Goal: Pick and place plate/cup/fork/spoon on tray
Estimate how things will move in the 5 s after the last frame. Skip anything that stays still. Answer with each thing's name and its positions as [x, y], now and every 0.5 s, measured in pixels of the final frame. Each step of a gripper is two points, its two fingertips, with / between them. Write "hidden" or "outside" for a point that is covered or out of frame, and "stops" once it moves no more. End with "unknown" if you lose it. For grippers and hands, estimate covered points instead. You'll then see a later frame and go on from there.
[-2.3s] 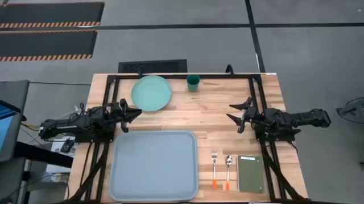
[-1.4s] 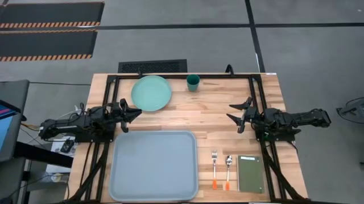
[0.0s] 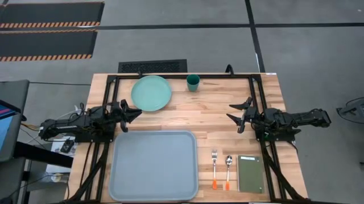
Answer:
robot's left gripper: [142, 112]/[142, 113] [140, 106]/[140, 107] [138, 102]/[138, 102] [127, 91]/[127, 90] [134, 89]/[132, 89] [135, 91]/[135, 91] [134, 92]/[135, 92] [134, 92]/[135, 92] [134, 93]/[135, 93] [135, 95]/[136, 96] [135, 97]/[136, 97]
robot's right gripper: [226, 113]/[229, 105] [226, 113]/[230, 104] [230, 104]/[230, 103] [240, 91]/[238, 91] [229, 83]/[231, 82] [193, 92]/[200, 92] [171, 101]/[179, 100] [166, 104]/[173, 104] [195, 123]/[203, 118] [211, 170]/[221, 167] [210, 173]/[219, 170]

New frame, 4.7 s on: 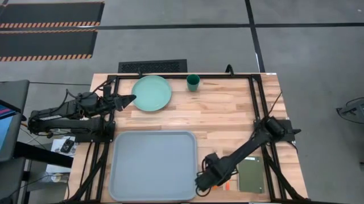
fork with orange handle: [214, 169] [214, 169] [214, 169] [214, 169] [214, 169] [214, 169] [215, 169] [212, 169] [197, 164] [174, 159] [153, 160]
robot's left gripper: [135, 95]/[136, 96] [135, 98]/[137, 98] [135, 98]/[137, 98] [136, 99]/[137, 100] [135, 101]/[137, 102] [135, 101]/[137, 102] [135, 102]/[137, 103] [136, 102]/[138, 103] [137, 107]/[138, 108] [138, 113]/[138, 114] [136, 119]/[136, 120]
robot's right gripper: [211, 176]/[221, 173] [219, 161]/[229, 157] [237, 138]/[247, 139] [209, 161]/[219, 161] [209, 168]/[218, 167] [210, 167]/[219, 167] [213, 166]/[217, 166] [212, 167]/[212, 167] [197, 162]/[197, 162] [173, 155]/[173, 155] [149, 158]/[149, 158]

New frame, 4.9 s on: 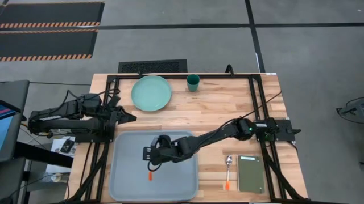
fork with orange handle: [152, 159] [154, 165] [159, 164] [167, 163] [169, 164] [169, 164] [169, 164] [169, 164] [169, 164] [169, 164] [167, 167]
robot's left gripper: [137, 118]/[136, 120] [136, 117]/[136, 119] [136, 116]/[137, 118] [136, 114]/[137, 115] [136, 114]/[137, 115] [136, 113]/[137, 114] [138, 117]/[140, 119] [146, 125]/[150, 127] [163, 138]/[166, 140] [165, 143]/[168, 147] [167, 146]/[169, 149]
robot's right gripper: [152, 157]/[152, 157] [154, 162]/[154, 162] [159, 162]/[159, 162] [167, 161]/[167, 161] [168, 162]/[170, 161] [167, 162]/[173, 161] [189, 150]/[196, 148] [189, 150]/[195, 146] [197, 145]/[202, 139] [211, 154]/[216, 148] [210, 155]/[215, 149]

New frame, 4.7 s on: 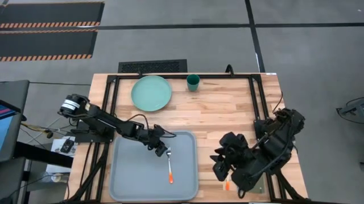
fork with orange handle: [169, 164] [165, 169] [161, 174] [153, 175] [139, 170] stops
robot's left gripper: [165, 145]/[168, 149] [167, 146]/[168, 147] [168, 150]/[168, 150] [148, 154]/[148, 154] [139, 151]/[139, 151] [140, 149]/[140, 149] [140, 148]/[140, 148] [138, 149]/[139, 150] [138, 153]/[139, 155] [141, 139]/[141, 140] [140, 135]/[141, 137]
robot's right gripper: [210, 155]/[215, 149] [210, 155]/[215, 149] [210, 155]/[215, 149] [209, 154]/[214, 148] [208, 153]/[213, 147] [208, 153]/[213, 147] [208, 153]/[213, 147] [208, 153]/[213, 147] [207, 149]/[213, 144] [229, 162]/[236, 161] [227, 170]/[234, 170]

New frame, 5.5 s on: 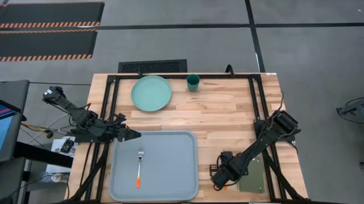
spoon with orange handle: [226, 172] [224, 169] [205, 153] [202, 146] [199, 143] [200, 144] [199, 144] [198, 144] [197, 144] [197, 144] [187, 147]
robot's left gripper: [141, 134]/[141, 135] [141, 129]/[143, 129] [156, 124]/[157, 123] [171, 127]/[173, 126] [187, 133]/[189, 132] [192, 132]/[194, 131] [192, 131]/[194, 130] [192, 131]/[193, 131] [191, 132]/[192, 132] [191, 133]/[191, 133] [183, 137]/[183, 137]
robot's right gripper: [225, 171]/[228, 171] [224, 168]/[224, 168] [204, 153]/[204, 152] [200, 147]/[200, 147] [201, 142]/[201, 141] [203, 142]/[203, 142] [203, 141]/[203, 141] [202, 140]/[203, 139] [202, 139]/[202, 139] [200, 143]/[204, 138] [204, 154]/[209, 146]

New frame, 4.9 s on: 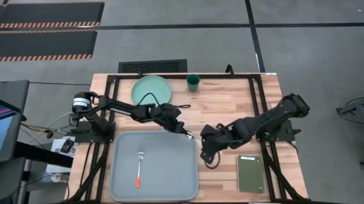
spoon with orange handle: [197, 144] [150, 159] [140, 163] [130, 167] stops
robot's left gripper: [187, 133]/[187, 133] [145, 143]/[145, 143] [123, 160]/[123, 160] [128, 155]/[128, 155] [131, 151]/[131, 151] stops
robot's right gripper: [201, 151]/[206, 143] [214, 160]/[219, 152] [211, 160]/[217, 152] [211, 159]/[216, 151] stops

